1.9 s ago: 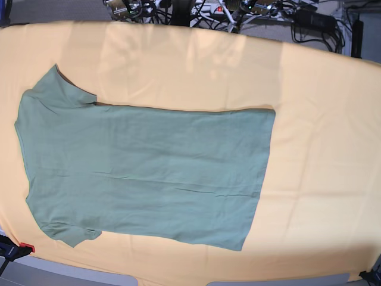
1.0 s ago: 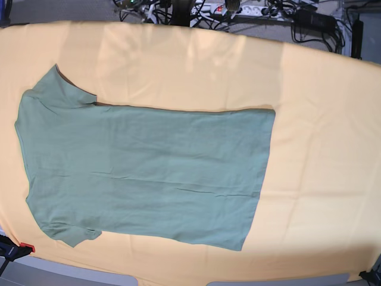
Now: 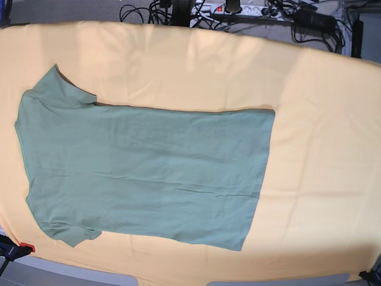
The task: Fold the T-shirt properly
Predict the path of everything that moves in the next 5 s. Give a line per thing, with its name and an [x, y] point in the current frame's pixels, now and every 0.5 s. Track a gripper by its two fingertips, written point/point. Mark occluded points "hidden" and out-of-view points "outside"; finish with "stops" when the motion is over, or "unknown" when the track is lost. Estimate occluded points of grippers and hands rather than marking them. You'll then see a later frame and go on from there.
robot's left gripper: outside [258, 1]/[258, 1] [267, 20]/[267, 20] [278, 77]/[278, 76] [289, 127]/[281, 103] [269, 129]/[267, 107] [262, 134]/[262, 133] [263, 136]/[263, 135] [263, 136]/[263, 135] [263, 137]/[263, 135] [267, 125]/[267, 123]
robot's right gripper: outside [104, 0]/[103, 1] [63, 13]/[62, 13] [49, 71]/[48, 71] [70, 73]/[52, 84] [72, 73]/[53, 84] [68, 81]/[50, 93] [46, 90]/[31, 100] [44, 93]/[28, 101] [38, 99]/[37, 100] [31, 99]/[30, 100]

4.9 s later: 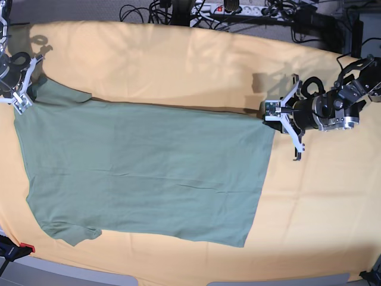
green T-shirt: [138, 167] [140, 143] [143, 115] [145, 105] [145, 115] [145, 122] [145, 125] stops
robot's left gripper: [264, 126]/[264, 125] [275, 96]/[275, 95] [281, 55]/[282, 54] [285, 41]/[285, 39] [269, 79]/[269, 77] [262, 109]/[262, 107] [263, 120]/[263, 106] [270, 137]/[267, 114] [280, 129]/[279, 106] [273, 127]/[272, 104] [273, 127]/[272, 103]
robot's right gripper: [30, 101]/[29, 102] [35, 67]/[34, 69] [24, 44]/[23, 46] [27, 45]/[26, 47] [23, 74]/[21, 75] [32, 89]/[30, 90] [30, 92]/[29, 93] [36, 95]/[18, 107] [42, 93]/[25, 110] [32, 60]/[17, 77] [25, 58]/[9, 74]

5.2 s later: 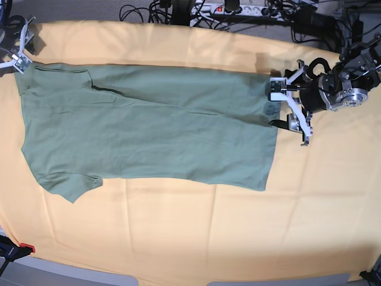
green T-shirt: [145, 125] [145, 126] [145, 126] [145, 126] [145, 126] [145, 126] [145, 126] [145, 126] [145, 126] [144, 124] [143, 114]
robot's left gripper: [270, 126]/[269, 103] [270, 126]/[269, 103] [270, 126]/[269, 103] [270, 126]/[269, 103] [268, 91]/[275, 69] [269, 102]/[275, 80] [270, 93]/[277, 71] [269, 101]/[275, 80] [267, 95]/[268, 90] [269, 96]/[270, 94] [275, 82]/[276, 80]
robot's right gripper: [31, 55]/[17, 70] [25, 68]/[12, 81] [24, 72]/[10, 85] [26, 75]/[14, 86] [21, 80]/[20, 81] [21, 79]/[19, 81] [20, 80]/[18, 82] [20, 80]/[18, 82] [20, 80]/[18, 82] [26, 72]/[24, 74] [20, 56]/[19, 58]

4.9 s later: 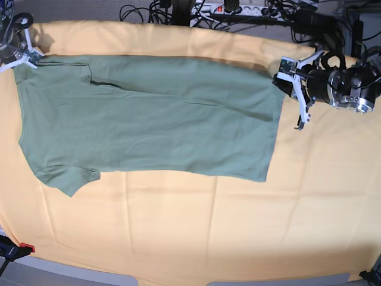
green T-shirt: [143, 117] [143, 104] [143, 91] stops
robot's left gripper: [274, 85]/[275, 83] [277, 61]/[278, 59] [281, 72]/[287, 50] [286, 79]/[291, 56] [293, 138]/[287, 116] [298, 190]/[286, 180] [281, 168]/[271, 163] [245, 148]/[237, 143] [246, 152]/[245, 152] stops
robot's right gripper: [21, 61]/[19, 63] [18, 35]/[17, 37] [24, 33]/[13, 51] [16, 40]/[4, 58] outside outside outside outside [16, 122]/outside [3, 152]/outside [36, 159]/[27, 153]

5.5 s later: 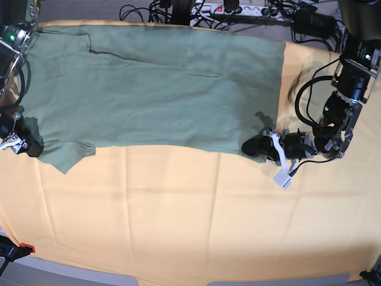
green T-shirt: [143, 91] [147, 102] [149, 120] [149, 128] [148, 125] [146, 119] [144, 115] [143, 111] [141, 107] stops
robot's left gripper: [245, 151]/[245, 151] [246, 154]/[246, 154] [258, 189]/[257, 189] [242, 186]/[242, 186] [240, 169]/[239, 169] [246, 164]/[245, 163] [254, 164]/[254, 164] [248, 147]/[248, 147] [257, 140]/[257, 140] [259, 122]/[254, 110] [262, 127]/[257, 115]
robot's right gripper: [43, 155]/[35, 149] [37, 156]/[36, 155] [25, 179]/[24, 179] [39, 178]/[38, 177] [44, 163]/[42, 163] [34, 155]/[32, 155] [31, 157]/[30, 157] [33, 150]/[32, 151] [29, 145]/[27, 146] [31, 148]/[15, 152] [53, 161]/[38, 162]

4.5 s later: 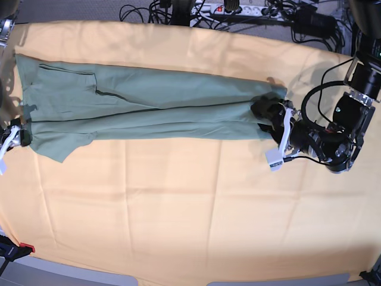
robot's left gripper: [259, 122]/[254, 110] [262, 127]/[257, 115] [262, 127]/[256, 115] [260, 130]/[255, 118] [260, 133]/[255, 121] [279, 135]/[272, 123] [286, 136]/[280, 124] stops
robot's right gripper: [31, 148]/[15, 152] [53, 161]/[38, 162] [68, 154]/[53, 156] [63, 157]/[62, 157] [63, 146]/[62, 147] [69, 123]/[68, 123] [59, 117]/[58, 118] [62, 99]/[48, 111] [38, 141]/[37, 141] [40, 134]/[39, 134] [55, 124]/[55, 124]

